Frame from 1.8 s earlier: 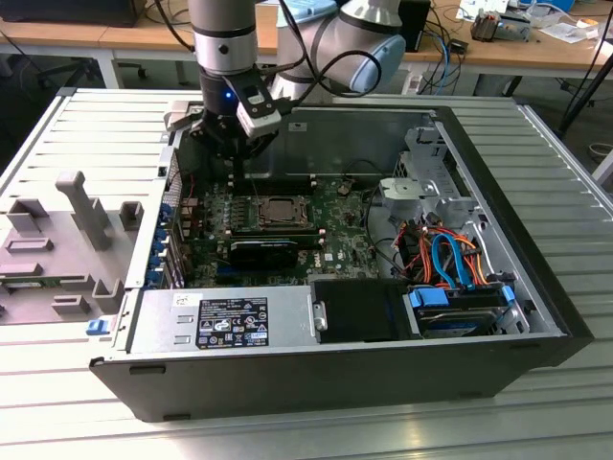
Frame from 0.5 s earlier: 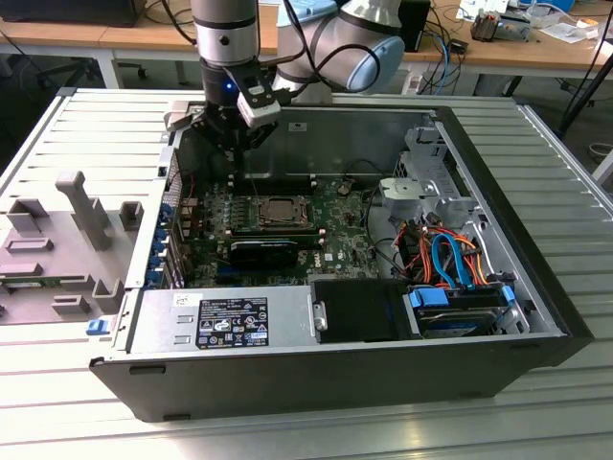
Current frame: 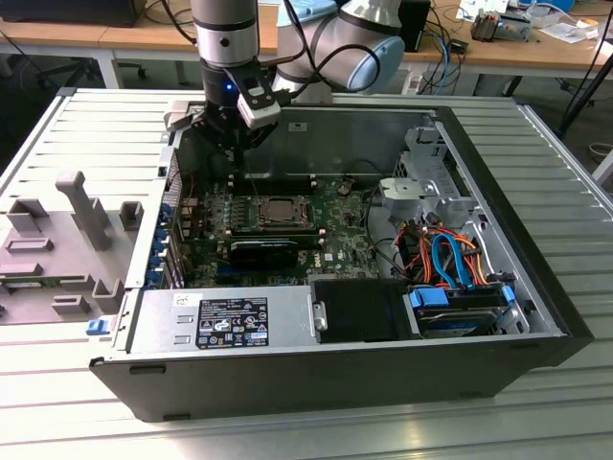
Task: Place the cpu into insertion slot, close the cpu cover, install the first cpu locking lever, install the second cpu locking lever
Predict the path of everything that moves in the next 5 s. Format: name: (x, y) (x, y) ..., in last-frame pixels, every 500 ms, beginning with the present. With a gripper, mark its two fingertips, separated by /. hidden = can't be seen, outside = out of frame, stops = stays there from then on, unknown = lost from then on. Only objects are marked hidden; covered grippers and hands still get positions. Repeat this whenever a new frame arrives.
thin metal CPU locking lever: (253, 183) (253, 183) (256, 182) (261, 182) (269, 183) stops
gripper: (240, 168)/(240, 168) (241, 168)/(240, 168) (247, 168)/(247, 168) (253, 168)/(253, 168) (255, 168)/(255, 168) (257, 168)/(256, 168) stops

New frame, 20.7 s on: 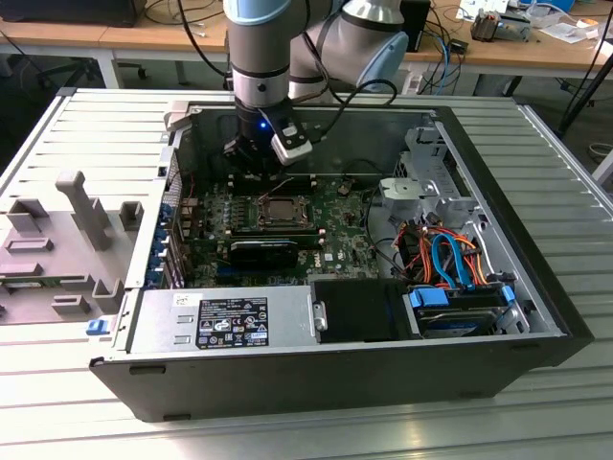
gripper: (266, 190)/(265, 190) (273, 190)/(273, 190) (278, 190)/(277, 190) (278, 190)/(278, 190) (280, 191)/(279, 191) (282, 193)/(282, 193) (285, 194)/(285, 194) (287, 194)/(287, 195) stops

